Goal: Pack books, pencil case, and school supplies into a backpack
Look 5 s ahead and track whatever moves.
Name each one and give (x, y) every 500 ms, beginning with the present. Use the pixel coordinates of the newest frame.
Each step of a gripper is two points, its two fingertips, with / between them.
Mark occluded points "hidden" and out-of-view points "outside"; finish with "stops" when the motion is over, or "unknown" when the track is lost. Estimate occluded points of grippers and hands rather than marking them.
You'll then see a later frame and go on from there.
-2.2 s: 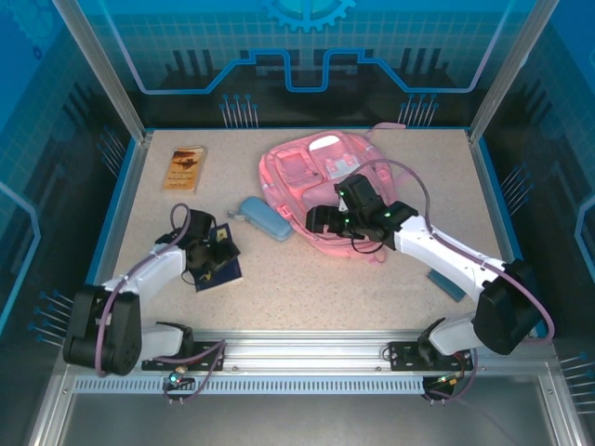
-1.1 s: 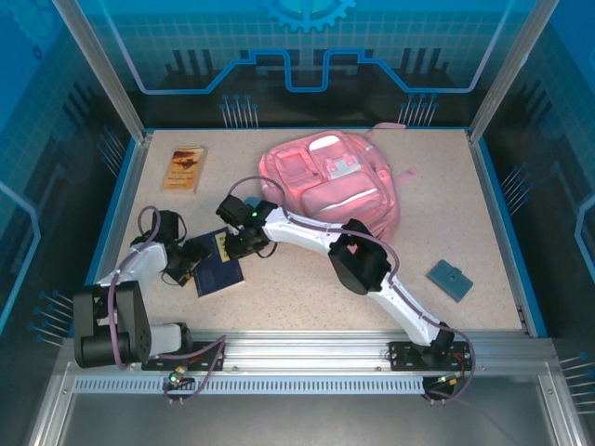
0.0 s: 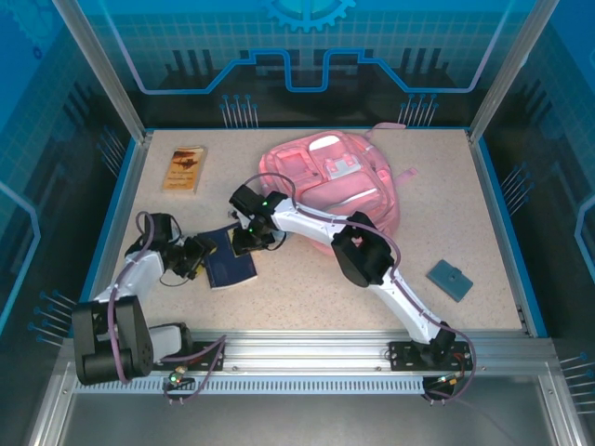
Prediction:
dark blue book: (228, 256) (221, 259) (213, 264) (239, 266) (240, 266) (245, 262) (249, 258) (254, 246) (259, 235) (263, 228) (256, 211)
robot's left gripper: (202, 262)/(213, 248) (210, 254)/(221, 238) (201, 265)/(210, 255) (229, 266)/(236, 260) (230, 267)/(234, 264) (229, 267)/(237, 260) (217, 276)/(237, 260) (211, 266)/(234, 247) (233, 243)/(250, 225) (251, 235)/(255, 231) (237, 208)/(238, 206)
robot's right gripper: (241, 250)/(250, 248) (241, 250)/(250, 248) (240, 255)/(253, 251) (252, 255)/(266, 251) (256, 259)/(265, 257) (258, 254)/(258, 254) (267, 249)/(267, 249) (259, 239)/(259, 239) (279, 227)/(279, 227) (287, 222)/(287, 222) (308, 202)/(328, 212)

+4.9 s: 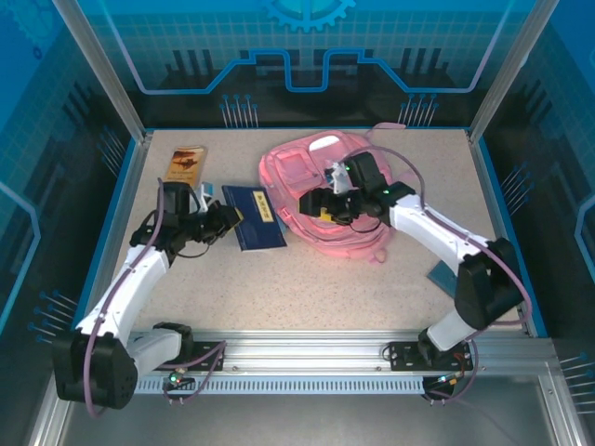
dark blue book: (254, 217) (265, 186) (277, 154) (288, 155) (349, 164) (414, 195) (431, 208) (427, 213) (387, 209) (360, 186) hidden
robot's left gripper: (238, 216)/(240, 215) (250, 170)/(251, 168) (265, 156)/(266, 155) (264, 158)/(266, 155) (281, 189)/(308, 185) (339, 203)/(360, 218) (343, 212)/(352, 221) (346, 192)/(347, 193) (337, 159)/(338, 160) (336, 157)/(337, 157) (332, 154)/(333, 154)
robot's right gripper: (301, 206)/(321, 213) (307, 179)/(316, 202) (292, 165)/(293, 185) (297, 164)/(297, 166) (368, 171)/(369, 173) (425, 211)/(427, 212) (440, 219)/(442, 221) (444, 225)/(447, 227) (395, 221)/(397, 223) (366, 189)/(367, 191) (341, 174)/(347, 187)

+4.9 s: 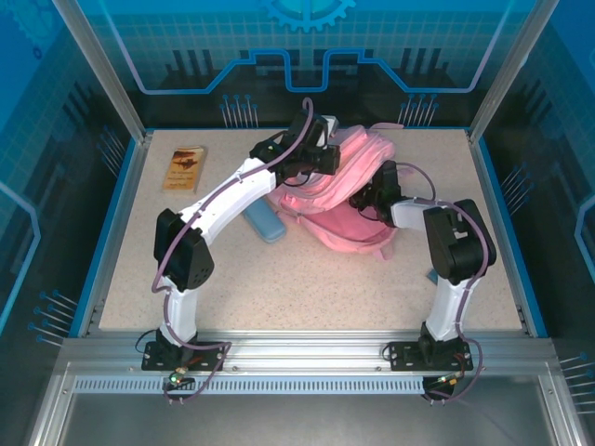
orange book: (184, 169) (184, 169) (184, 169) (184, 169) (184, 169) (185, 173) (190, 189) (204, 221) (219, 249) (218, 254) (218, 255)
robot's left gripper: (333, 154)/(334, 154) (334, 157)/(335, 158) (309, 173)/(331, 174) (212, 169)/(239, 157) (185, 173)/(209, 158) (184, 179)/(208, 165) (192, 197)/(215, 182) (202, 235)/(225, 217) (223, 260)/(247, 243) (194, 247)/(218, 226) (192, 259)/(210, 243)
robot's right gripper: (341, 175)/(346, 186) (363, 182)/(368, 196) (401, 222)/(420, 240) (389, 217)/(414, 233) (366, 214)/(393, 228) (359, 208)/(386, 221) (357, 209)/(384, 222) (350, 209)/(377, 221) (312, 222)/(339, 227) (251, 241)/(271, 238) (230, 250)/(245, 246)

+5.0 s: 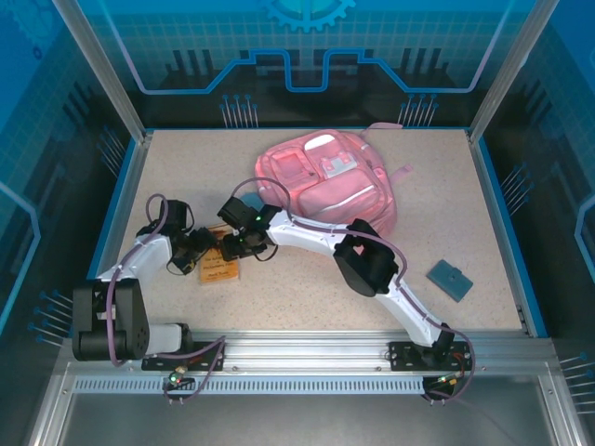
orange book: (218, 255) (240, 265) (247, 270) (248, 270) (248, 271) (258, 268) (270, 262) (272, 260) (273, 256) stops
robot's left gripper: (192, 259)/(210, 243) (194, 258)/(212, 242) (220, 269)/(234, 259) (227, 275)/(236, 270) (227, 274)/(235, 269) (228, 266)/(249, 251) (240, 267)/(259, 248) (244, 273)/(261, 251) (254, 267)/(267, 245) (251, 254)/(259, 239) (253, 250)/(259, 239)
robot's right gripper: (230, 250)/(245, 246) (251, 260)/(263, 256) (259, 260)/(273, 256) (257, 262)/(268, 259) (261, 256)/(261, 256) (272, 250)/(273, 250) (279, 238)/(279, 238) (278, 236)/(278, 236) (279, 232)/(280, 232) (284, 231)/(285, 231) (286, 236)/(287, 236)

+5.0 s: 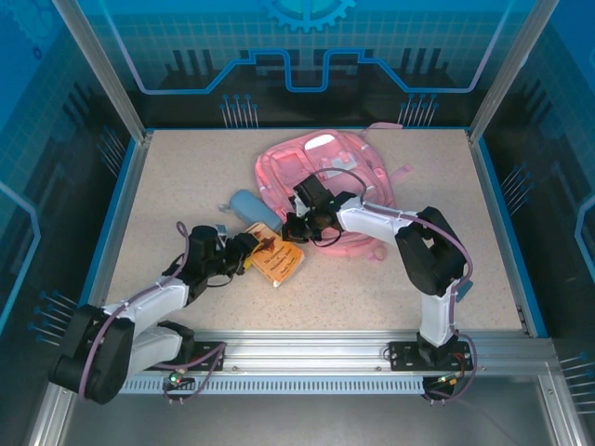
orange book: (272, 254) (268, 251) (268, 213) (274, 179) (280, 174) (314, 182) (391, 199) (421, 218) (421, 219) (411, 220) (374, 212)
robot's left gripper: (253, 250)/(259, 239) (250, 245)/(252, 242) (250, 206)/(252, 202) (260, 169)/(261, 165) (261, 168)/(262, 165) (263, 185)/(280, 171) (315, 194)/(342, 201) (339, 210)/(355, 222) (341, 212)/(342, 213) (334, 170)/(335, 170) (334, 162)/(335, 163)
robot's right gripper: (286, 236)/(287, 236) (283, 230)/(303, 233) (307, 197)/(327, 210) (304, 174)/(307, 197) (301, 175)/(299, 185) (333, 180)/(335, 184) (414, 200)/(418, 203) (437, 218)/(442, 222) (437, 218)/(442, 223) (432, 220)/(437, 225) (393, 212)/(396, 217)

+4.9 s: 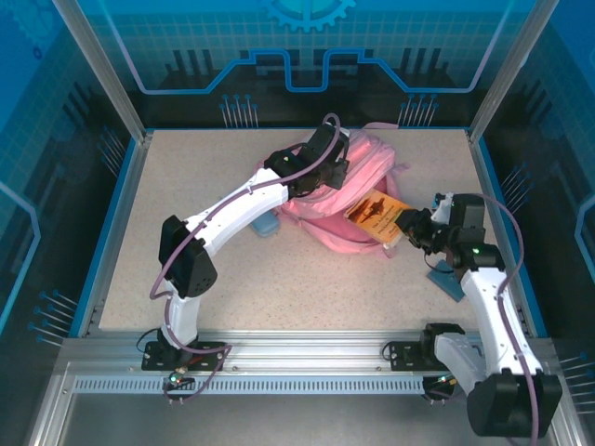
orange book: (379, 217) (353, 192) hidden hidden hidden hidden hidden hidden hidden hidden hidden
robot's left gripper: (333, 162)/(334, 162) (334, 162)/(335, 162) (328, 161)/(329, 161) (330, 163)/(330, 163) (347, 178)/(354, 179) (307, 209)/(329, 210) (265, 242)/(287, 240) (264, 241)/(285, 238) (280, 236)/(296, 236) (294, 230)/(306, 235) (308, 231)/(312, 233)
robot's right gripper: (399, 216)/(402, 220) (368, 195)/(370, 199) (343, 175)/(346, 180) (361, 189)/(367, 204) (406, 225)/(419, 241) (376, 210)/(397, 220) (323, 210)/(342, 206) (317, 211)/(329, 202) (322, 199)/(323, 199) (319, 188)/(320, 187) (319, 188)/(320, 187)

